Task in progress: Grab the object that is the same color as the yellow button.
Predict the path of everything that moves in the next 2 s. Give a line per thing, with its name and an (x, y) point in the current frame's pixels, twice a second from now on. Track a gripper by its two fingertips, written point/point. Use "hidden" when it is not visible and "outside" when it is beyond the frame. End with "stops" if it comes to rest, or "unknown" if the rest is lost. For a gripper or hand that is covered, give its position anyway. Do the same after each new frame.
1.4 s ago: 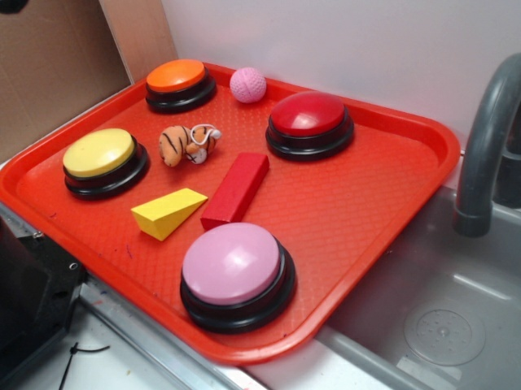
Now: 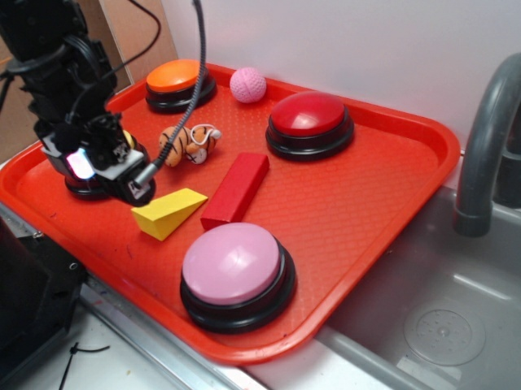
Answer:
yellow wedge block: (167, 213) (169, 214) (171, 214) (156, 202) (137, 111)
red rectangular block: (236, 192) (242, 186) (247, 180) (245, 173) (244, 172)
robot's right gripper: (90, 185)/(135, 200) (130, 219)/(175, 235) (168, 216)/(207, 229) (156, 207)/(186, 216) (142, 115)/(175, 121)

